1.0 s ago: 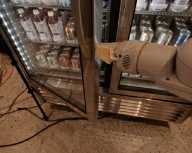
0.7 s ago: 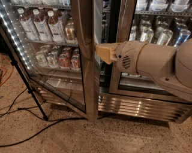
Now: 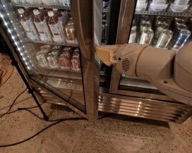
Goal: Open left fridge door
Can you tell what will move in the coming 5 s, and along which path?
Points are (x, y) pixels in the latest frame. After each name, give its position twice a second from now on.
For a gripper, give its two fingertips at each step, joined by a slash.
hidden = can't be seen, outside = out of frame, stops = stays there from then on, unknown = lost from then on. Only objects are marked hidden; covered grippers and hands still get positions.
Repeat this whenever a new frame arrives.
steel-framed glass fridge door: (59, 50) (58, 50) (58, 50) (56, 51) (53, 53) (48, 56) (44, 58) (33, 69) (26, 76) (26, 77) (24, 79)
robot gripper: (96, 53)/(96, 47) (101, 54)/(102, 49) (107, 55)/(107, 50) (98, 53)/(98, 48) (89, 52)/(89, 46) (82, 52)/(83, 45) (71, 50)/(72, 43) (58, 47)/(60, 40) (55, 47)/(57, 39) (45, 63)/(46, 55) (36, 79)/(37, 72)

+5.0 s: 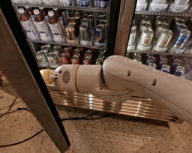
steel-framed glass fridge door: (24, 79) (21, 86) (18, 92) (17, 93) (16, 94) (14, 92) (13, 91) (11, 87) (10, 80) (9, 75) (10, 72)
robot gripper: (36, 79)/(37, 72) (24, 82)/(24, 78) (13, 86)/(12, 83) (6, 87)/(6, 82) (0, 88)/(0, 82) outside outside outside outside outside outside

